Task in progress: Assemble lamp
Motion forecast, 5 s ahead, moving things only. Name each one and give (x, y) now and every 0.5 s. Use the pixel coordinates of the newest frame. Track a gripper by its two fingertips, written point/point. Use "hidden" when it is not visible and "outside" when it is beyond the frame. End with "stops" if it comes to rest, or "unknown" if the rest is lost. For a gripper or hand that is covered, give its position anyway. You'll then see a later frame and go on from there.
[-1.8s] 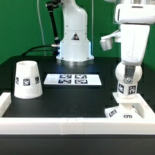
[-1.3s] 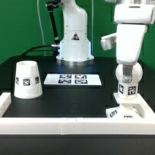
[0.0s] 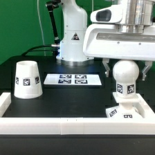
white lamp bulb: (126, 78) (127, 78) (129, 79) (129, 79) (130, 79) (130, 79) (130, 79) (130, 79) (129, 79) (129, 79) (128, 79)
gripper: (113, 77)/(138, 78) (115, 75)/(139, 79) (118, 75)/(138, 81) (118, 75)/(146, 81) (116, 78)/(146, 78) (116, 80)/(143, 77) (121, 81)/(137, 75) (126, 82)/(130, 74) (129, 82)/(125, 74) (125, 81)/(125, 75) (119, 80)/(131, 76)

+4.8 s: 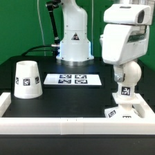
white lamp bulb: (127, 79) (128, 79) (128, 79) (127, 78) (126, 78) (123, 77) stops
white lamp base: (125, 110) (125, 110) (125, 110) (126, 110) (124, 109) (120, 110) stops
gripper: (121, 80)/(129, 75) (118, 79)/(134, 76) (115, 78)/(138, 77) (114, 75)/(139, 78) (115, 74)/(138, 79) (117, 73)/(136, 80) (115, 73)/(139, 80) (113, 57)/(137, 60) (70, 58)/(92, 60) (60, 64)/(81, 67) (48, 62)/(70, 65)

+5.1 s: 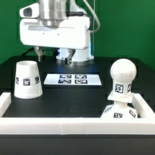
white lamp shade: (28, 80) (28, 80) (28, 80) (28, 80) (28, 80) (28, 80) (30, 80) (36, 77) (43, 74) (57, 64) (74, 52)
gripper: (43, 61)/(65, 64) (28, 57)/(49, 59) (27, 62)/(48, 65) (28, 62)/(48, 65) (28, 62)/(49, 65) (30, 66)/(50, 70) (34, 68)/(46, 70) (39, 69)/(40, 69) (43, 68)/(44, 68) (72, 51)/(73, 51) (85, 37)/(87, 37)

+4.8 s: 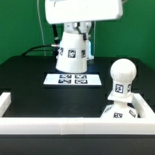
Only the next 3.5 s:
white lamp bulb: (123, 77) (123, 77) (123, 77) (123, 77) (121, 77) (118, 78) hidden hidden
white lamp base: (120, 110) (120, 110) (120, 110) (120, 110) (118, 110) (116, 110) (116, 110) (111, 109)
white lamp shade: (73, 53) (75, 52) (96, 39) (115, 36) (120, 52) (118, 69) (118, 76) (113, 80)
gripper: (84, 39)/(86, 39) (85, 38)/(87, 38) (106, 25)/(108, 25) (130, 15)/(132, 15) (136, 37)/(138, 37) (133, 55)/(135, 55) (134, 59)/(136, 59) (117, 56)/(146, 55)

